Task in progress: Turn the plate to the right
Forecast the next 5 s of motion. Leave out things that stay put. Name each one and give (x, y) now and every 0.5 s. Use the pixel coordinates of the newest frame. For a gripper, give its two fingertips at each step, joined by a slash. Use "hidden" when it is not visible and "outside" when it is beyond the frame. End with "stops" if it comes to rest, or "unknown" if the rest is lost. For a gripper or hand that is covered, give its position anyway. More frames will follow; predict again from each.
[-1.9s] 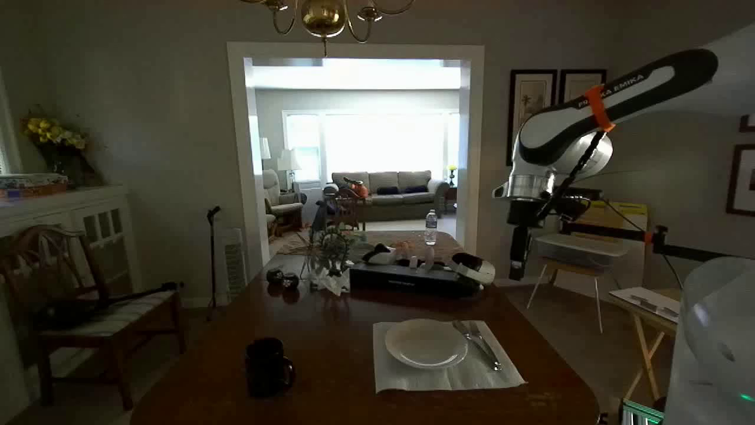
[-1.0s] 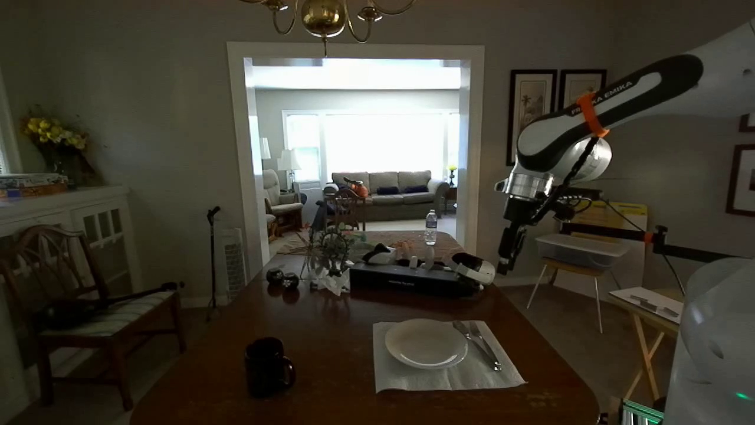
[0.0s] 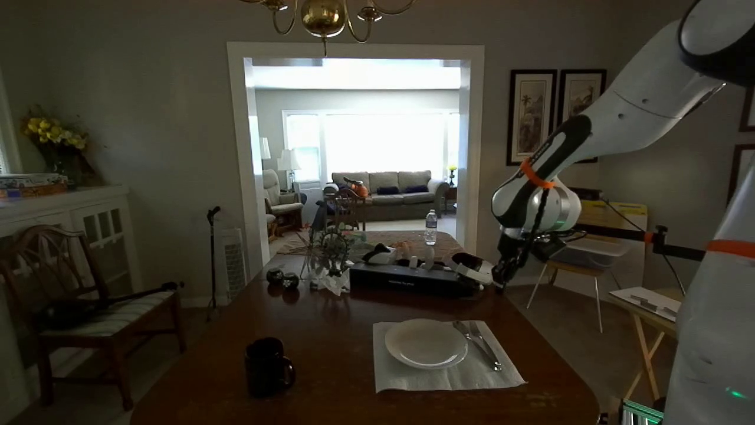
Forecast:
silver fork: (475, 342) (475, 342) (475, 342) (475, 342) (475, 342) (475, 342) (475, 342) (475, 342) (476, 340) (471, 333) (467, 329)
silver knife: (485, 344) (485, 344) (485, 344) (485, 344) (485, 344) (485, 344) (485, 344) (485, 344) (486, 342) (478, 334) (473, 329)
gripper: (499, 294)/(499, 294) (496, 301)/(496, 301) (492, 300)/(492, 300) (484, 309)/(484, 309) (489, 316)/(489, 316) (481, 321)/(481, 321) (478, 324)/(478, 324) (476, 325)/(476, 325) (477, 324)/(477, 324) (461, 317)/(461, 317) (449, 310)/(449, 310)

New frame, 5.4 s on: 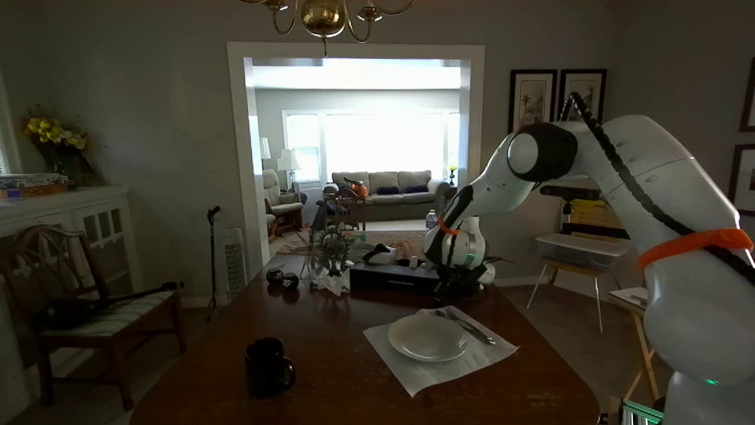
gripper: (438, 305)/(438, 305) (439, 292)/(439, 292) (437, 281)/(437, 281) (440, 291)/(440, 291) (441, 293)/(441, 293) (423, 315)/(423, 315) (423, 343)/(423, 344) (422, 363)/(422, 363) (426, 378)/(426, 378) (425, 376)/(425, 376) (419, 376)/(419, 377)

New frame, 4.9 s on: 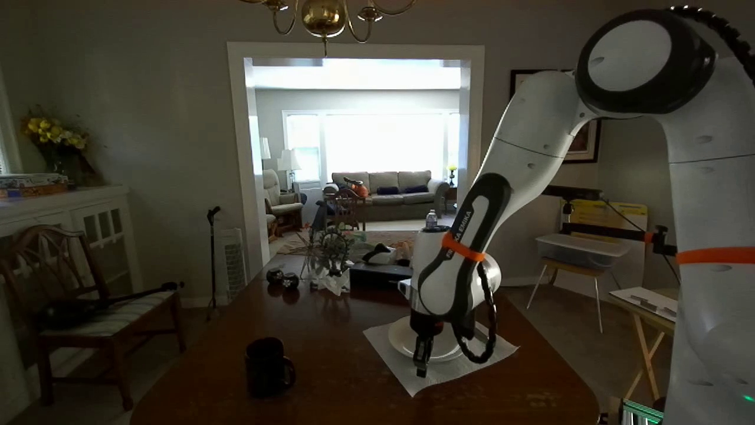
white plate: (428, 336) (428, 336) (428, 336) (430, 338) (435, 339) (437, 338) (438, 336) (443, 334) (454, 333) (461, 333) (467, 334)
white paper towel: (438, 347) (438, 347) (438, 347) (439, 347) (442, 347) (445, 346) (446, 343) (450, 340) (459, 334) (463, 335) (466, 335)
silver fork: (464, 326) (464, 326) (464, 326) (464, 326) (465, 325) (461, 321) (455, 317) (451, 315) stops
silver knife: (470, 326) (470, 326) (470, 326) (470, 326) (470, 323) (466, 320) (460, 316) (455, 313) stops
gripper: (421, 375)/(421, 375) (417, 382)/(417, 382) (417, 382)/(417, 382) (425, 382)/(425, 382) (443, 386)/(443, 386) (452, 383)/(452, 383) (459, 379)/(460, 380) (474, 373)/(474, 374) (497, 365)/(497, 365) (516, 360)/(517, 360) (521, 359)/(521, 360)

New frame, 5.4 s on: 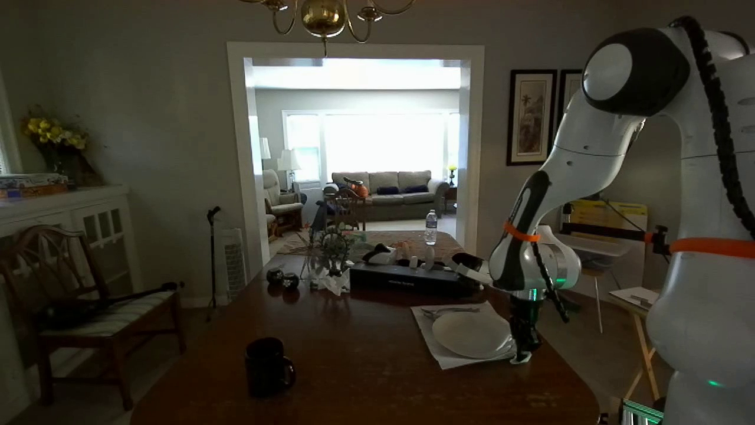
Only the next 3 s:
white paper towel: (470, 335) (477, 341) (481, 343) stops
gripper: (521, 361)/(521, 361) (532, 366)/(532, 367) (536, 367)/(536, 367) (529, 362)/(544, 370) (532, 325)/(552, 340) (534, 301)/(539, 312) (516, 284)/(507, 295)

